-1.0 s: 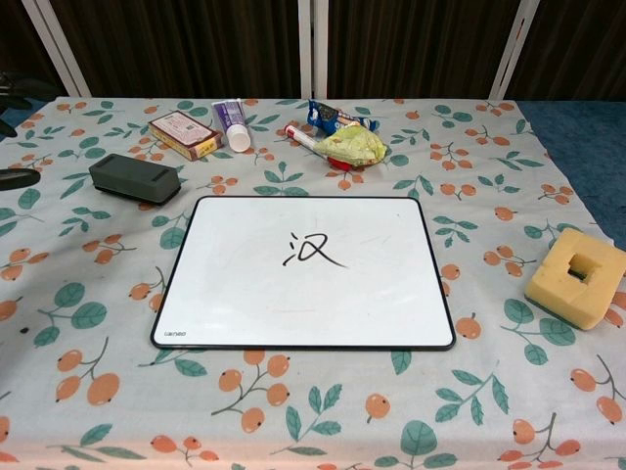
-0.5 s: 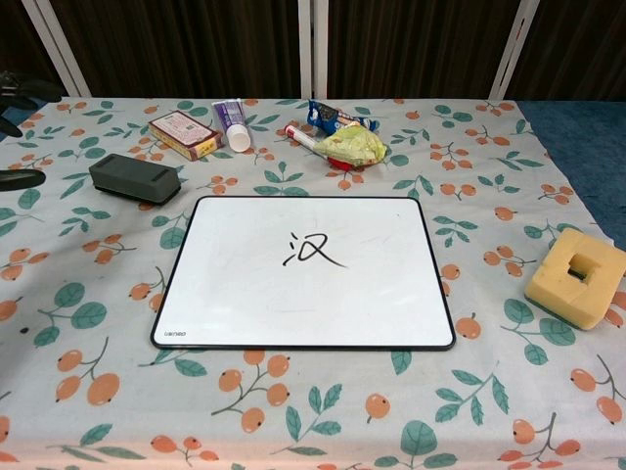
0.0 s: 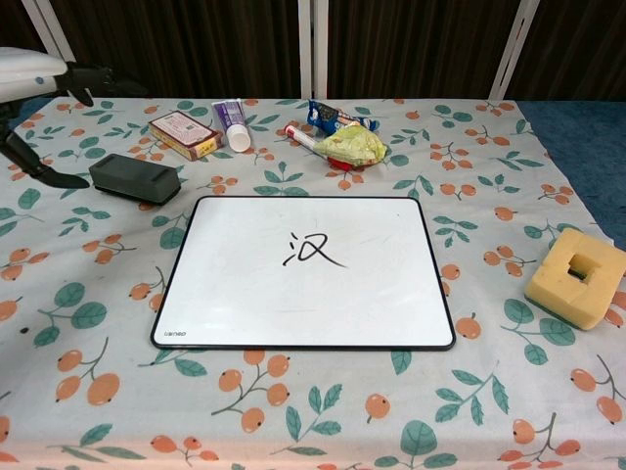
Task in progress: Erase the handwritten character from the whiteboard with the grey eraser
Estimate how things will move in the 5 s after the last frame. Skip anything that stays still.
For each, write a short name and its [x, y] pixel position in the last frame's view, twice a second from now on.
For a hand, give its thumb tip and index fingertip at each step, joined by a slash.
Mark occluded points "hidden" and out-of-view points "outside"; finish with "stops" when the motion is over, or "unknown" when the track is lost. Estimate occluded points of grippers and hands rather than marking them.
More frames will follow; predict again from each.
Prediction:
grey whiteboard eraser: [135, 179] [135, 179] [135, 179] [136, 180] [140, 174] [178, 182] [235, 232] [270, 275] [285, 248] [302, 221] [324, 233]
silver and black robot hand: [88, 184]/[146, 92] [121, 182]/[185, 126] [123, 186]/[174, 148] [121, 189]/[160, 158] [127, 184]/[156, 155] [166, 193]/[193, 162] [220, 246]/[256, 211] [256, 291]/[292, 254] [274, 266]/[305, 229] [293, 237]/[318, 201] [314, 251]/[341, 215]

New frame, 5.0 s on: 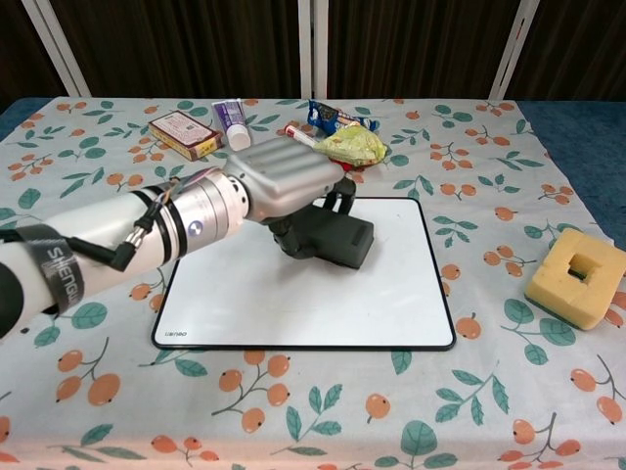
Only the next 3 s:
grey whiteboard eraser: [326, 234] [327, 287] [233, 201] [104, 158] [101, 190] [102, 197] [102, 197]
silver and black robot hand: [315, 252]/[342, 215] [311, 304]/[347, 267] [221, 221]/[255, 183] [100, 175]/[121, 137] [96, 207]/[117, 167] [80, 220]/[131, 129] outside

